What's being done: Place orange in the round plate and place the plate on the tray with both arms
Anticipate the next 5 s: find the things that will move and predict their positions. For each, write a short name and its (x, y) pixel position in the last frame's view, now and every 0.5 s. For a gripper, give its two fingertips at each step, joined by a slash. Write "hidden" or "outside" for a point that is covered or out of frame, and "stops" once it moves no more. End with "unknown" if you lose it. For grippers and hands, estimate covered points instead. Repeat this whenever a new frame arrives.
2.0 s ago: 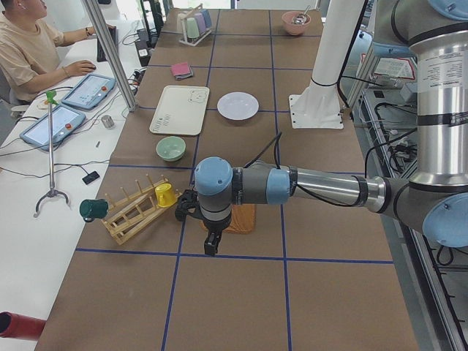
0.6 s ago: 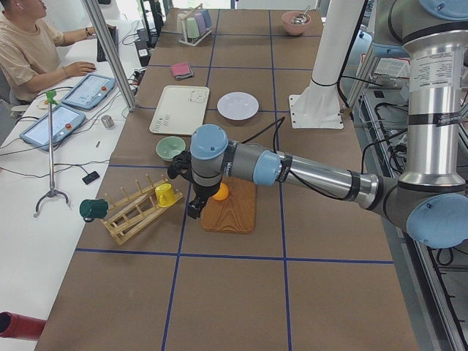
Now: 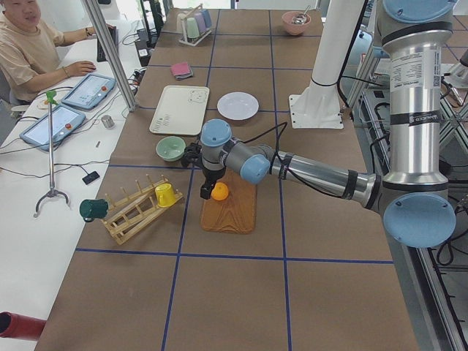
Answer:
orange: (219, 192) (219, 192) (219, 192) (220, 191) (220, 184) (218, 167) (220, 135) (228, 115) (234, 100) (235, 103) (238, 106)
robot's left gripper: (207, 197)/(218, 178) (217, 195)/(225, 178) (217, 197)/(225, 180) (214, 197)/(222, 181) (216, 197)/(223, 182) (215, 180)/(221, 167) (216, 137)/(219, 126) (226, 110)/(227, 100) (233, 106)/(234, 97) (238, 107)/(239, 96) (232, 106)/(234, 95)

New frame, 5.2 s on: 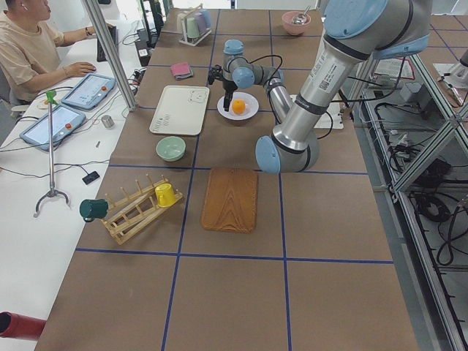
orange: (238, 107) hidden hidden hidden (238, 107) (238, 107) (238, 107) (238, 107) (235, 108) (231, 109) (222, 106)
white round plate: (238, 106) (238, 106) (238, 106) (238, 106) (238, 106) (238, 106) (238, 106) (238, 106) (236, 106) (234, 107) (226, 103)
robot's left gripper: (227, 111)/(230, 99) (200, 136)/(210, 124) (178, 177)/(194, 163) (180, 229)/(198, 210) (191, 244)/(206, 219) (194, 244)/(207, 219) (195, 245)/(207, 219) stops
robot's right gripper: (233, 5)/(229, 0) (231, 9)/(227, 5) (227, 16)/(225, 13) (226, 28)/(225, 26) (226, 45)/(228, 43) (235, 71)/(240, 70) (237, 86)/(243, 86) (239, 94)/(244, 94) (239, 98)/(243, 98) (239, 96)/(241, 96) (233, 88)/(233, 88)

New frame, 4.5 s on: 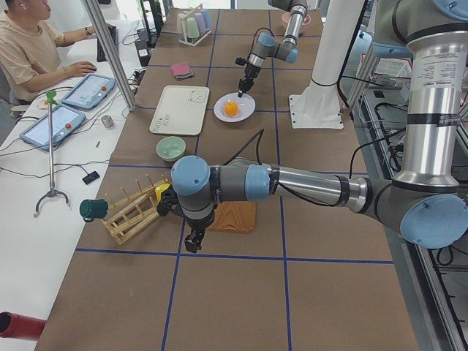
orange: (231, 109) (223, 106) (214, 103) (206, 100) (196, 102) (185, 104) (176, 106) stops
white round plate: (235, 107) (227, 103) (219, 100) (211, 96) (201, 99) (191, 102) (183, 105) stops
robot's right gripper: (239, 97)/(241, 97) (233, 89)/(234, 89) (229, 82)/(230, 82) (218, 80)/(218, 80) (194, 87)/(195, 88) (189, 90)/(189, 91) (198, 89)/(203, 92) (201, 74)/(206, 71) (200, 46)/(201, 40) (212, 27)/(208, 20) (224, 11)/(218, 5)

